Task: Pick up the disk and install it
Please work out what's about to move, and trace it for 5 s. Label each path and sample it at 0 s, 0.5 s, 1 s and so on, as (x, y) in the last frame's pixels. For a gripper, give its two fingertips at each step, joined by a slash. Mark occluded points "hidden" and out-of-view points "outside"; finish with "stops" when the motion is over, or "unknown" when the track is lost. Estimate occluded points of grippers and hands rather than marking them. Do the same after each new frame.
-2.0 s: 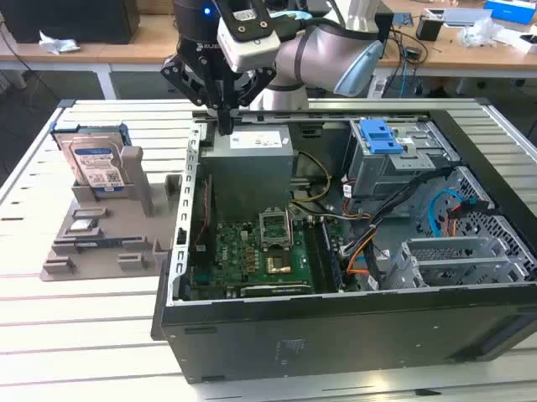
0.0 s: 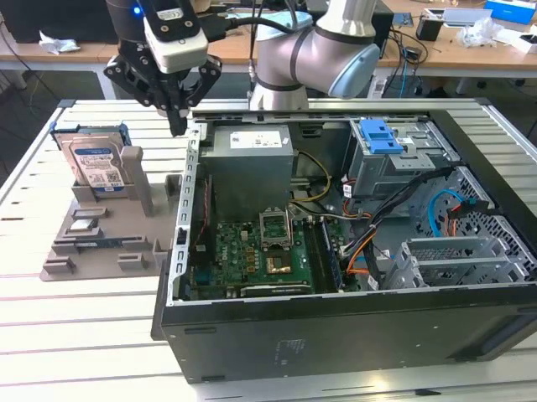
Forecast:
black two-finger gripper: (175, 136)/(182, 134) (167, 136)/(174, 134) (159, 136)/(166, 135) (150, 137)/(157, 135) (141, 137)/(147, 135) (131, 137)/(137, 135) (118, 137)/(125, 135) (109, 137)/(115, 135) (98, 137)/(105, 135) (86, 137)/(93, 136) (78, 137)/(85, 136)

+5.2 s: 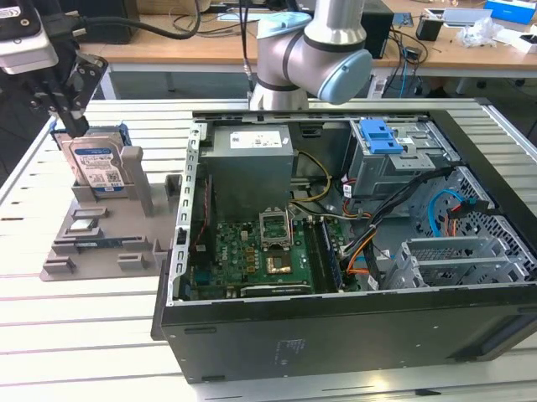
black two-finger gripper: (75, 137)/(81, 136) (69, 138)/(76, 136) (62, 138)/(68, 137) (53, 138)/(60, 137) (46, 138)/(53, 137) (39, 138)/(46, 137) (32, 138)/(38, 137) (23, 138)/(30, 137) (15, 138)/(22, 136) (13, 137)/(20, 135) (11, 136)/(18, 134)

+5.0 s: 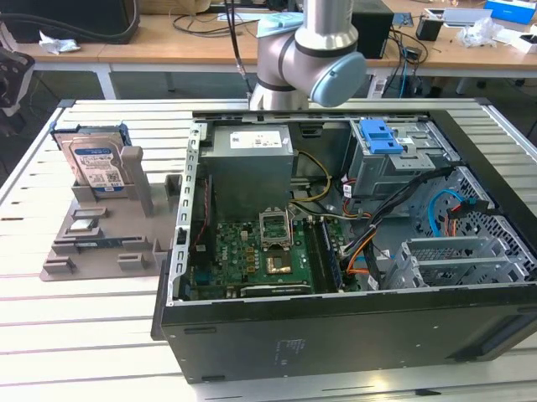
black two-finger gripper: (11, 136)/(18, 134) (16, 131)/(23, 129) (21, 126)/(27, 124) (24, 120)/(31, 118) (28, 119)/(34, 118) (31, 119)/(38, 117) (35, 118)/(41, 117) stops

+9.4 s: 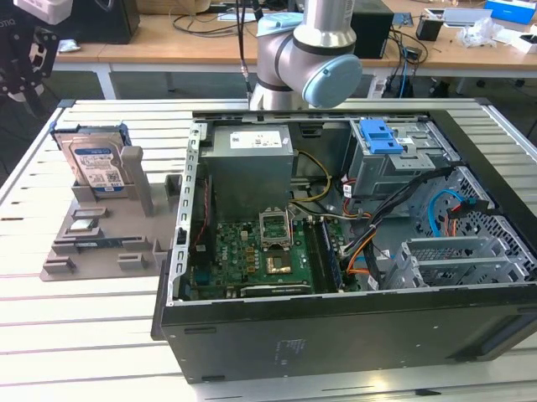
black two-finger gripper: (39, 118)/(44, 116) (39, 118)/(44, 116) (39, 118)/(44, 116) (39, 118)/(44, 116) (39, 118)/(43, 116) (39, 118)/(43, 116) (39, 118)/(43, 115) (39, 118)/(43, 115) (33, 122)/(48, 107) (29, 123)/(51, 102) (29, 123)/(50, 102)

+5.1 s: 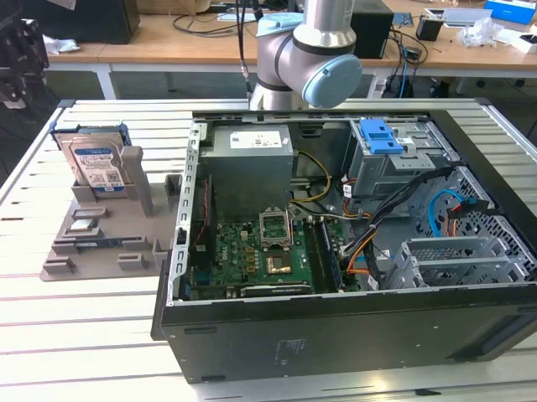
black two-finger gripper: (29, 123)/(50, 102) (34, 124)/(53, 104) (39, 124)/(55, 106) (48, 125)/(63, 109) (58, 127)/(70, 111) (61, 131)/(73, 114) (64, 136)/(76, 120) (68, 145)/(79, 127) (70, 149)/(80, 131) (71, 153)/(82, 135) (72, 156)/(83, 138)

